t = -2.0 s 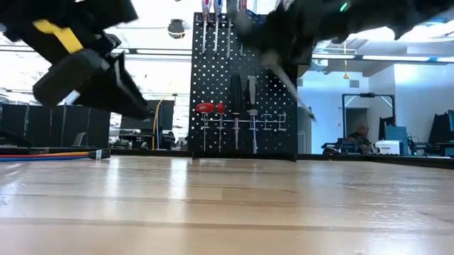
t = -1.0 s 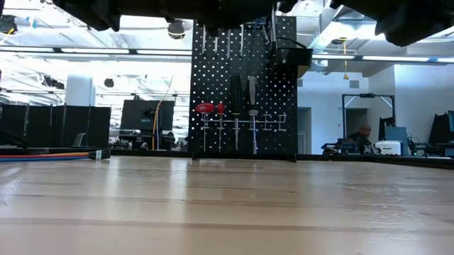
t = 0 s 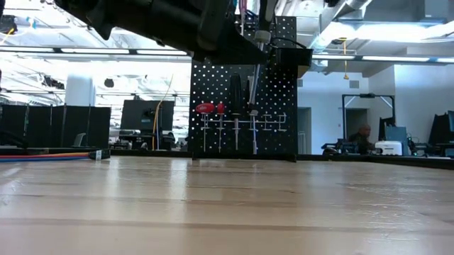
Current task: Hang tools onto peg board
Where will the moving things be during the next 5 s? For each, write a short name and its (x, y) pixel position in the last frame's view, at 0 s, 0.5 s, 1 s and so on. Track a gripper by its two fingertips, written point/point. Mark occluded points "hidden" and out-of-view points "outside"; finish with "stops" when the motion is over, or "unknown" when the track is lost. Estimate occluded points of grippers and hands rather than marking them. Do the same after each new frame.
grey and black screwdriver: (262, 40) (261, 43) (267, 48) (268, 63) (264, 73) (265, 83) (264, 88) (263, 91) (266, 104) (267, 110) (267, 111)
robot's left gripper: (262, 61)/(262, 61) (261, 66)/(261, 66) (259, 69)/(260, 68) (208, 130)/(214, 136) (208, 122)/(214, 128) stops
robot's right gripper: outside outside outside (263, 25)/(268, 24) (255, 41)/(261, 38) (258, 56)/(265, 54) (256, 65)/(263, 64) (254, 66)/(264, 64) (255, 65)/(264, 63) (251, 54)/(258, 52) (256, 34)/(263, 31)

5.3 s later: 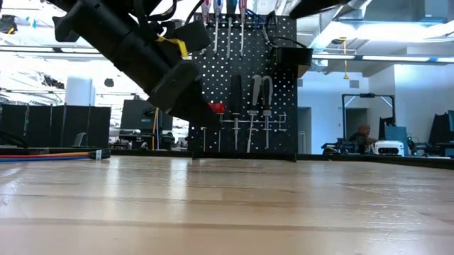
robot's left gripper: (212, 121)/(218, 126) (227, 121)/(228, 120) (195, 25)/(195, 25) (124, 30)/(124, 29) (115, 46)/(115, 46) (112, 55)/(112, 55) (111, 59)/(111, 59) (112, 64)/(112, 64) (112, 58)/(112, 58) (119, 62)/(119, 62) (119, 62)/(119, 62)
robot's right gripper: (287, 16)/(289, 17) (366, 92)/(360, 97) (363, 40)/(356, 46) (387, 1)/(379, 8) outside/(395, 6) (387, 18)/(380, 23) (364, 62)/(360, 65) (363, 64)/(359, 67) (367, 59)/(363, 63) (382, 49)/(375, 53) (382, 49)/(375, 53)

